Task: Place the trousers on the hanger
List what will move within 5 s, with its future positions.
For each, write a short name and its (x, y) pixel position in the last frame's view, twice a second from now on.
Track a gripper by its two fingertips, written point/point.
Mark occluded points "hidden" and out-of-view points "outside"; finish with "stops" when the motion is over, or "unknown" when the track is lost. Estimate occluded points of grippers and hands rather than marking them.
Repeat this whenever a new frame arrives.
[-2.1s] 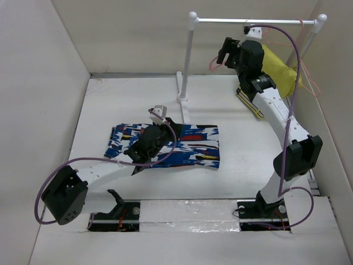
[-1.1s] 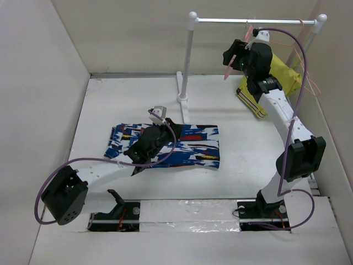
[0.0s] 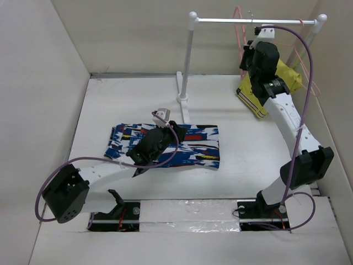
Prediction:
pink plastic hanger: (242, 42) (241, 59) (234, 88) (228, 116) (228, 123) (228, 126) (228, 130) (223, 143) (220, 146) (218, 145) (217, 142)
robot's left gripper: (183, 127)/(187, 128) (183, 128)/(189, 129) (194, 118)/(202, 119) (220, 119)/(228, 121) (228, 120)/(235, 120) (229, 123)/(234, 123) (229, 129)/(230, 129) (220, 144)/(222, 144) (220, 144)/(222, 144) (216, 145)/(217, 144) (215, 141)/(216, 141)
robot's right gripper: (246, 53)/(246, 53) (249, 63)/(249, 63) (242, 92)/(242, 92) (233, 125)/(233, 125) (232, 129)/(232, 129) (229, 135)/(231, 134) (229, 141)/(232, 140) (228, 149)/(228, 149) (215, 156)/(220, 154) (212, 155)/(217, 154) (216, 151)/(216, 151)

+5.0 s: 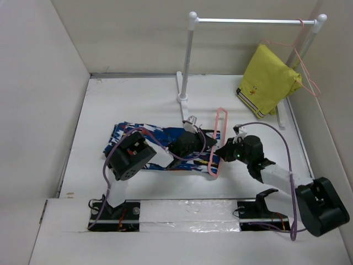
pink plastic hanger: (217, 142) (219, 138) (223, 141) (207, 142) (191, 143) (186, 143) (185, 137) (193, 135) (193, 135) (191, 132) (194, 128)
blue patterned trousers: (163, 148) (173, 146) (177, 145) (183, 143) (189, 143) (191, 143) (189, 144) (194, 142) (194, 141) (191, 137) (192, 133)
robot's left gripper: (215, 141)/(216, 141) (216, 141)/(218, 141) (220, 141)/(221, 141) (201, 142)/(202, 141) (187, 143)/(188, 142) (183, 142)/(185, 142) (186, 133)/(188, 133) (192, 133)/(194, 133) (192, 133)/(194, 132) (189, 131)/(191, 131) (190, 123)/(200, 122)
robot's right gripper: (216, 151)/(216, 151) (223, 141)/(223, 141) (227, 140)/(227, 140) (237, 136)/(237, 136) (244, 134)/(244, 134) (245, 135)/(245, 135) (227, 126)/(233, 124) (183, 152)/(190, 148) (181, 153)/(186, 151) (182, 151)/(184, 150) (190, 148)/(191, 147)

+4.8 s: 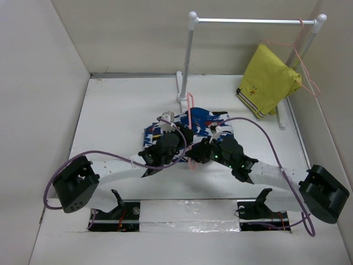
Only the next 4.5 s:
pink plastic hanger: (191, 130) (198, 124) (208, 115) (223, 84) (231, 58) (237, 46) (239, 46) (237, 47) (239, 49) (239, 51)
blue patterned trousers: (190, 135) (196, 131) (202, 124) (224, 98) (228, 74) (230, 65) (233, 66) (227, 68) (232, 72) (232, 70)
robot's left gripper: (189, 131)/(193, 130) (189, 116)/(202, 116) (172, 108)/(183, 107) (169, 117)/(171, 117) (161, 123)/(165, 123) (159, 123)/(165, 122) (160, 123)/(165, 122) (157, 123)/(166, 122) stops
robot's right gripper: (185, 152)/(187, 151) (193, 144)/(194, 143) (204, 133)/(205, 133) (217, 100)/(217, 100) (223, 68)/(223, 69) (227, 57)/(227, 57) (230, 59)/(230, 59) (233, 62)/(236, 64) (255, 74)/(271, 79) (239, 117)/(248, 117)

